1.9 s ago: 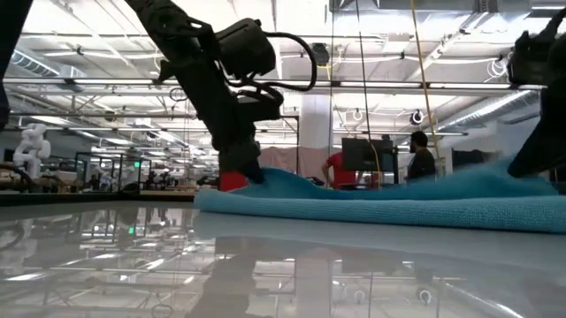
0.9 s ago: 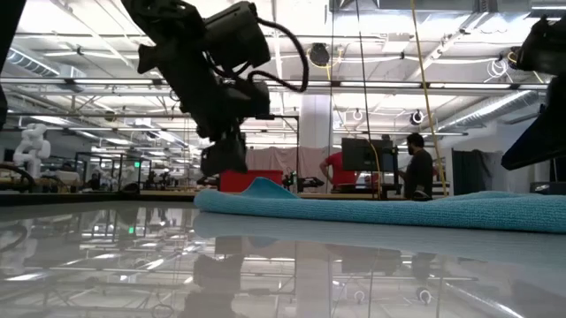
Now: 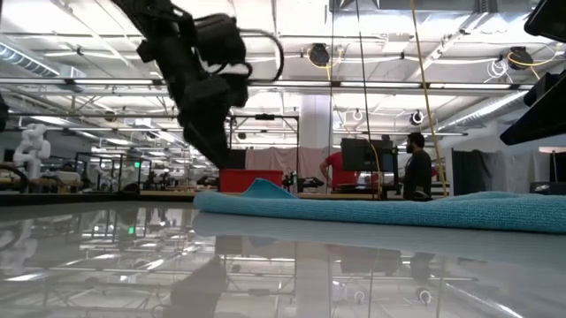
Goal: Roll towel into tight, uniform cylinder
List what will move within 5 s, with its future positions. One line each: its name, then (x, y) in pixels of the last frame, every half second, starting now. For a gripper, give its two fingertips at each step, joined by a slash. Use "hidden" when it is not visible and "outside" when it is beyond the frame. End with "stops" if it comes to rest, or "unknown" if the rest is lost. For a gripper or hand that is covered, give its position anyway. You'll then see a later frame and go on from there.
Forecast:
blue towel: (398, 210) (398, 210) (392, 209) (386, 207) (380, 206) (371, 208) (363, 210) (364, 212) (366, 212) (378, 213) (380, 213)
robot's left gripper: (226, 170)/(231, 163) (210, 191)/(217, 182) (212, 195)/(215, 192) (223, 178)/(223, 178) (200, 155)/(200, 155) (163, 199)/(156, 195) (168, 201)/(159, 197) (211, 177)/(205, 177) (207, 207)/(203, 212) (221, 177)/(218, 183) (269, 155)/(265, 156)
robot's right gripper: (519, 128)/(505, 139) (518, 127)/(504, 137) (521, 118)/(505, 130) (522, 118)/(506, 131) (527, 122)/(510, 134) (528, 124)/(510, 135) (524, 193)/(504, 192) (547, 241)/(522, 233) outside/(550, 244) outside (511, 138)/(490, 147)

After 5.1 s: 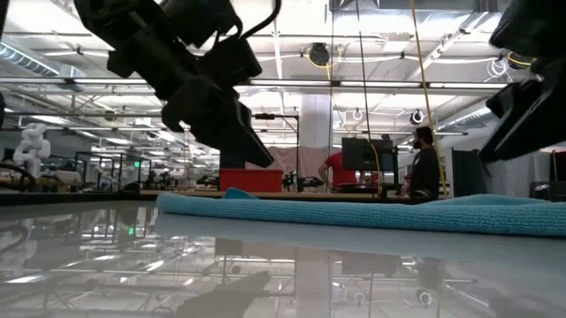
blue towel: (380, 213) (380, 215) (363, 215) (349, 215) (349, 215) (347, 215) (330, 216) (306, 215) stops
robot's left gripper: (276, 161)/(273, 163) (292, 206)/(289, 212) (290, 201)/(283, 213) (309, 151)/(303, 163) (323, 153)/(314, 160) (285, 201)/(274, 210) (277, 199)/(263, 211) (263, 148)/(238, 153) (236, 197)/(200, 210) (244, 220)/(210, 238) (228, 226)/(227, 227)
robot's right gripper: (498, 156)/(482, 160) (501, 200)/(488, 198) (522, 218)/(501, 225) (476, 104)/(450, 123) (437, 147)/(420, 148) (425, 215)/(412, 211) (404, 192)/(389, 196) (445, 171)/(412, 163) (422, 227)/(390, 204) (398, 239)/(387, 229) (394, 227)/(393, 227)

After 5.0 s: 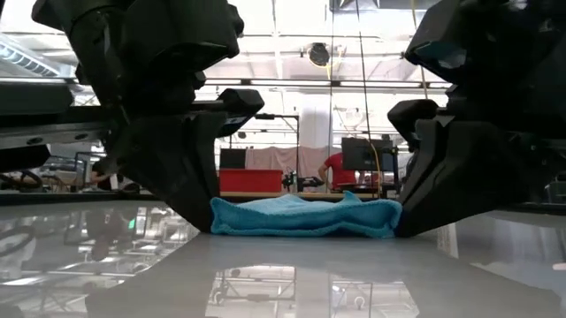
blue towel: (306, 216) (328, 199) (334, 185) (332, 185) (331, 187) (333, 191) (338, 195) stops
robot's left gripper: (228, 226)/(227, 227) (247, 199)/(246, 199) (232, 153)/(232, 153) (220, 164)/(220, 164) (231, 162)/(231, 162) (226, 171)/(226, 171) (241, 174)/(241, 174) stops
robot's right gripper: (394, 227)/(393, 227) (419, 204)/(419, 204) (465, 202)/(465, 202) (430, 168)/(430, 168) (444, 191)/(445, 196) (487, 177)/(469, 186) outside/(537, 111) outside/(511, 87) (499, 179)/(441, 153) (466, 205)/(430, 183) (450, 228)/(439, 222)

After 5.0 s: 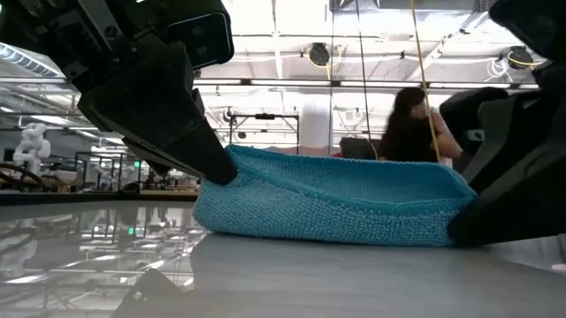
blue towel: (336, 199) (347, 204) (359, 208) (362, 209) (358, 209) (350, 208) (348, 208) (348, 209) (348, 210) (354, 212) (361, 208)
robot's left gripper: (242, 175)/(241, 174) (236, 183)/(236, 181) (231, 188)/(230, 186) (238, 173)/(217, 163) (198, 117)/(145, 135) (219, 132)/(168, 166) (253, 169)/(202, 220) (264, 206)/(220, 253) (245, 223)/(194, 273) (256, 246)/(230, 269) (246, 257)/(245, 258)
robot's right gripper: (450, 228)/(439, 222) (448, 227)/(448, 227) (451, 204)/(451, 204) (461, 226)/(461, 226) (453, 226)/(453, 226) (445, 224)/(445, 224) (439, 222)/(439, 222) (440, 222)/(440, 223) (438, 222)/(438, 222) (437, 220)/(437, 220) (448, 177)/(445, 184)

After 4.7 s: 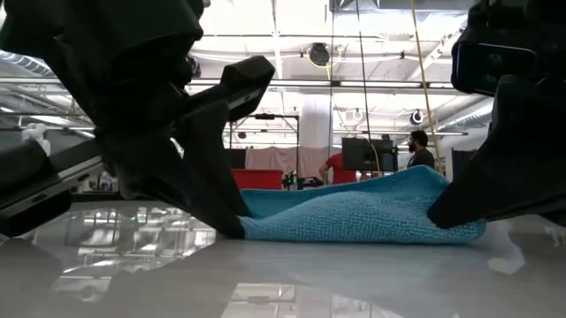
blue towel: (358, 213) (363, 205) (371, 187) (358, 191) (349, 197) (351, 209) (329, 219) stops
robot's left gripper: (241, 261)/(237, 264) (251, 232)/(251, 232) (277, 152)/(276, 152) (282, 142)/(281, 142) (265, 153)/(265, 153) (242, 182)/(241, 181) (216, 225)/(216, 224) (236, 223)/(211, 220) (214, 160)/(174, 185) (236, 179)/(202, 218) (242, 223)/(205, 258)
robot's right gripper: (435, 217)/(435, 217) (493, 97)/(465, 127) (551, 136)/(468, 119) (485, 220)/(443, 187) (435, 252)/(432, 249) (465, 234)/(464, 234) (433, 230)/(433, 230) (442, 249)/(442, 250) (442, 250)/(442, 250) (436, 245)/(436, 245) (422, 237)/(422, 237)

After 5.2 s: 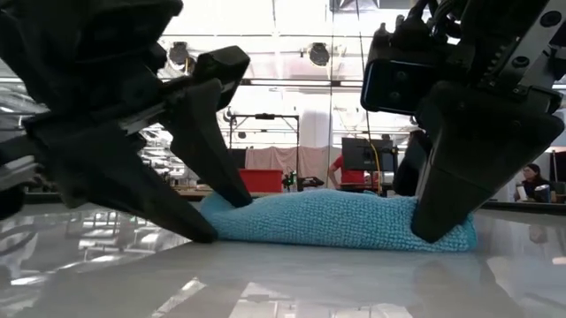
blue towel: (334, 220) (344, 213) (354, 206) (353, 206) (342, 209) (325, 215) (330, 220) (348, 223) (360, 224) (350, 221) (343, 219)
robot's left gripper: (251, 225)/(219, 255) (244, 245)/(243, 247) (232, 222)/(231, 221) (250, 207)/(250, 207) (235, 197)/(234, 197) (228, 189)/(226, 186) (209, 189)/(207, 185) (214, 205)/(213, 201) (259, 223)/(247, 202) (285, 220)/(283, 214) (263, 222)/(262, 219)
robot's right gripper: (420, 235)/(420, 235) (434, 197)/(427, 204) (546, 150)/(463, 147) (480, 189)/(415, 147) (435, 198)/(407, 166) (424, 242)/(417, 234) (496, 248)/(496, 248) (486, 264)/(486, 264) (449, 236)/(449, 236) (427, 250)/(427, 250) (442, 247)/(438, 247)

